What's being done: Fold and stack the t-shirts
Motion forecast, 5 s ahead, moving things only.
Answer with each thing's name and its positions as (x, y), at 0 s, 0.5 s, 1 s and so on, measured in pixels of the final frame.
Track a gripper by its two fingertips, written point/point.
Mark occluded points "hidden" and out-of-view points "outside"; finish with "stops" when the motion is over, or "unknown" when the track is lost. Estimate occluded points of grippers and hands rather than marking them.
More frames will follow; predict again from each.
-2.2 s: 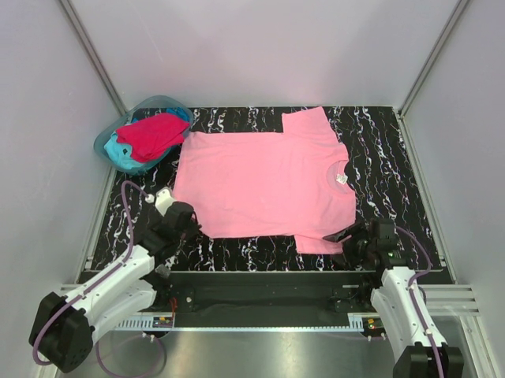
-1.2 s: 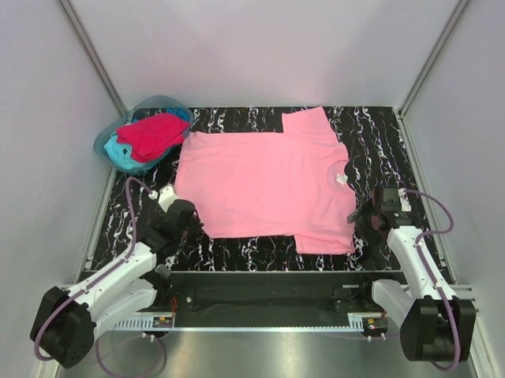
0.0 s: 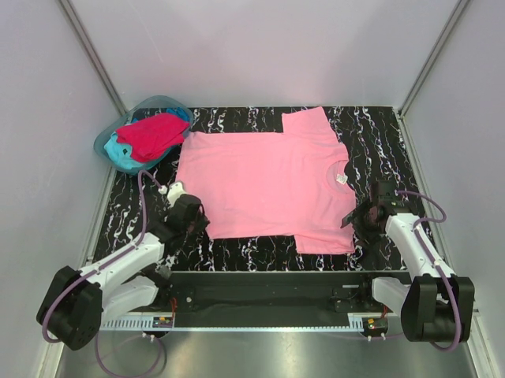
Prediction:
pink t-shirt: (270, 183) (270, 183) (270, 183) (270, 183) (270, 183) (271, 183) (272, 183) (272, 179) (273, 175) (273, 172) (271, 168)
robot's left gripper: (205, 218)/(205, 218) (205, 216)/(205, 216) (204, 217)/(204, 217) (202, 217)/(202, 216) (201, 217)/(201, 217) (199, 219)/(199, 219) (198, 218)/(198, 218) (196, 213)/(196, 213) (193, 204)/(193, 204) (192, 193)/(192, 193) (191, 180)/(191, 180)
robot's right gripper: (343, 227)/(355, 242) (340, 234)/(352, 249) (341, 235)/(352, 248) (344, 234)/(353, 246) (346, 232)/(356, 244) (345, 235)/(345, 235) (353, 223)/(353, 223) (354, 222)/(354, 222) (354, 204)/(354, 204) (351, 195)/(351, 195) (350, 182)/(350, 182)

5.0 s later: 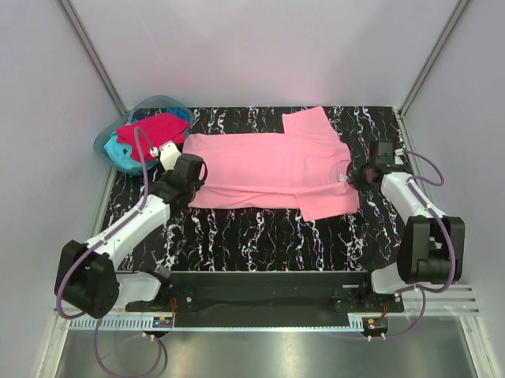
teal basket of clothes: (144, 135) (144, 135) (144, 135) (144, 135) (144, 135) (144, 134) (143, 134) (139, 133) (134, 134) stops
robot's left gripper: (190, 180)/(190, 180) (189, 183)/(189, 183) (190, 186)/(190, 185) (183, 185)/(197, 177) (183, 155)/(198, 146) (173, 149)/(187, 140) (183, 145)/(196, 138) (177, 130)/(190, 122) (167, 130)/(180, 120) (175, 136)/(188, 128) (186, 144)/(199, 136)
robot's right gripper: (350, 182)/(350, 182) (347, 180)/(347, 180) (348, 179)/(348, 179) (344, 168)/(349, 177) (348, 130)/(354, 140) (350, 116)/(356, 126) (353, 113)/(358, 122) (350, 115)/(354, 124) (353, 109)/(356, 117) (352, 109)/(355, 118) (348, 118)/(352, 128)

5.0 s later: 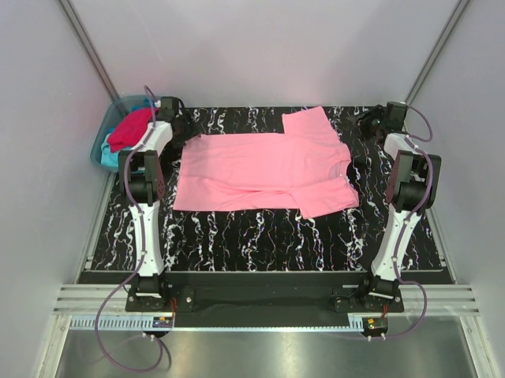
robot's right gripper: (348, 119)/(352, 129) (347, 124)/(351, 134) (347, 127)/(350, 137) (347, 122)/(350, 132) (353, 114)/(356, 124) (346, 124)/(350, 135) (330, 128)/(335, 138) (327, 129)/(332, 139) stops

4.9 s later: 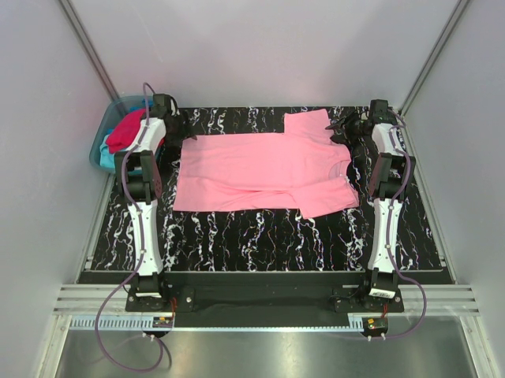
robot's left gripper: (179, 145)/(194, 139) (179, 145)/(194, 139) (182, 147)/(196, 141) (185, 147)/(197, 142) (192, 147)/(192, 147) (191, 147)/(191, 147) (190, 139)/(190, 139) (194, 144)/(194, 144) (189, 130)/(189, 130) (186, 145)/(186, 145) (183, 151)/(183, 151)
robot's right gripper: (326, 130)/(330, 139) (325, 130)/(329, 139) (323, 130)/(327, 139) (323, 132)/(326, 139) (322, 139)/(322, 139) (324, 138)/(324, 138) (337, 132)/(337, 132) (342, 130)/(342, 130) (345, 121)/(345, 121) (344, 134)/(344, 134) (343, 148)/(343, 148)

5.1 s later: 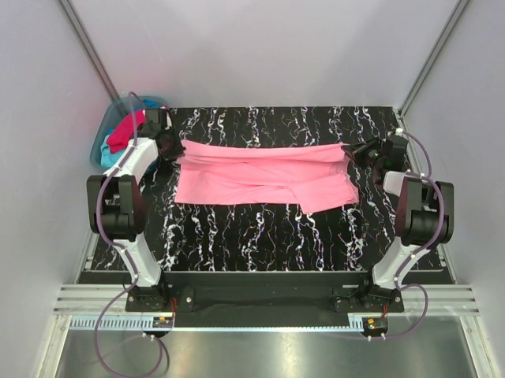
robot's left gripper: (183, 154)/(183, 154) (182, 165)/(182, 165) (183, 174)/(183, 174) (173, 180)/(180, 177) (166, 171)/(178, 165) (203, 153)/(216, 150) (225, 165)/(235, 163) (225, 154)/(236, 154) (187, 165)/(198, 163) (171, 167)/(183, 164) (167, 177)/(179, 173)
robot's right gripper: (344, 148)/(344, 148) (345, 160)/(345, 160) (344, 166)/(344, 166) (343, 174)/(345, 182) (354, 147)/(356, 156) (347, 164)/(352, 176) (343, 187)/(347, 201) (338, 192)/(342, 207) (337, 185)/(340, 200) (336, 180)/(338, 195) (336, 179)/(338, 195)

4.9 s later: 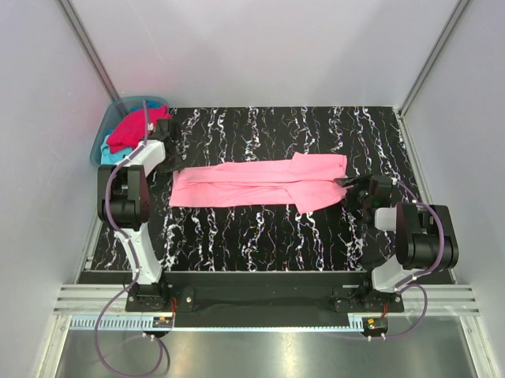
pink t-shirt: (262, 183) (262, 182) (263, 178) (267, 172) (273, 174) (278, 186) (280, 194) stops
robot's left gripper: (167, 175)/(178, 171) (171, 177)/(182, 173) (181, 175)/(181, 175) (190, 185)/(190, 185) (225, 214)/(225, 214) (259, 243)/(259, 243) (271, 260)/(271, 260) (257, 257)/(267, 259) (244, 259)/(253, 260) (236, 232)/(250, 233) (232, 245)/(245, 246)
robot's right gripper: (336, 180)/(338, 195) (335, 177)/(337, 192) (336, 181)/(336, 181) (338, 152)/(338, 152) (325, 142)/(325, 142) (299, 140)/(299, 140) (287, 132)/(287, 132) (285, 134)/(289, 140) (291, 118)/(296, 124) (299, 146)/(305, 151) (307, 179)/(313, 185)

